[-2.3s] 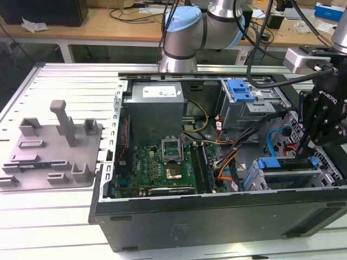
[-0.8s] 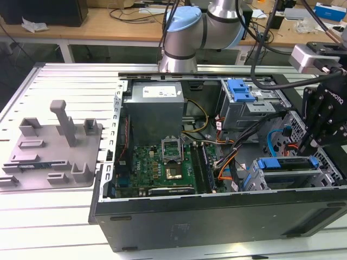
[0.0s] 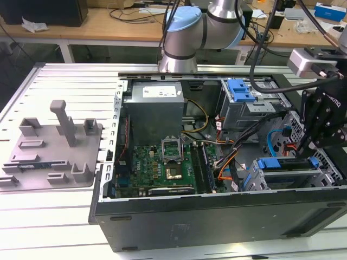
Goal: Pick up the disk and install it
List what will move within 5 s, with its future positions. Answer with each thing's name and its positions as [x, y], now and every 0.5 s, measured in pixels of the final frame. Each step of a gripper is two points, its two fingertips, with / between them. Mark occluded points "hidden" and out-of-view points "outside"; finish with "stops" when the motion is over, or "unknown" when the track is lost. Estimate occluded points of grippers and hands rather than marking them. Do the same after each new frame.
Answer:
gripper: [302, 150]/[304, 152] [301, 151]/[303, 153] [301, 152]/[302, 154] [301, 152]/[302, 155] [300, 153]/[302, 156] [299, 155]/[300, 157] [299, 155]/[300, 158] [302, 148]/[305, 154] [305, 142]/[310, 150] stops

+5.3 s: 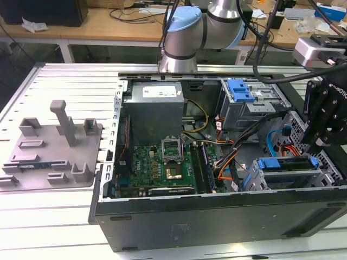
gripper: [305, 142]/[311, 150] [305, 142]/[311, 150] [304, 134]/[310, 141] [305, 126]/[311, 132] [297, 126]/[303, 131] [293, 126]/[298, 131] [287, 126]/[292, 132] [285, 127]/[290, 133] [286, 128]/[291, 133] [285, 129]/[289, 134] [284, 131]/[285, 132]

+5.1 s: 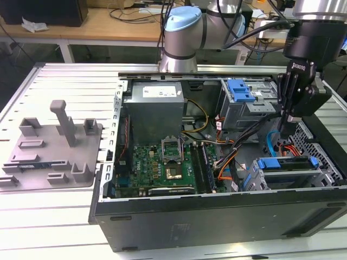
blue SATA data cable: [276, 140] [277, 142] [278, 144] [279, 145] stops
gripper: [284, 131]/[285, 132] [284, 132]/[285, 133] [288, 140]/[290, 142] [289, 143]/[291, 145] [291, 144]/[292, 146] [291, 144]/[292, 146] [290, 144]/[291, 146] [290, 145]/[291, 147] [292, 149]/[294, 151] stops

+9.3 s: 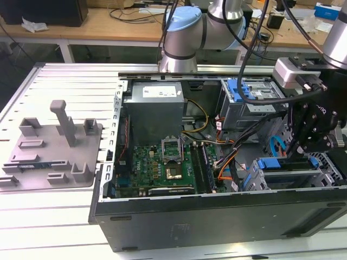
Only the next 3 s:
gripper: [291, 153]/[292, 156] [290, 154]/[292, 157] [289, 156]/[291, 158] [291, 149]/[296, 157] [297, 137]/[304, 147] [302, 141]/[302, 141] [302, 141]/[302, 141]

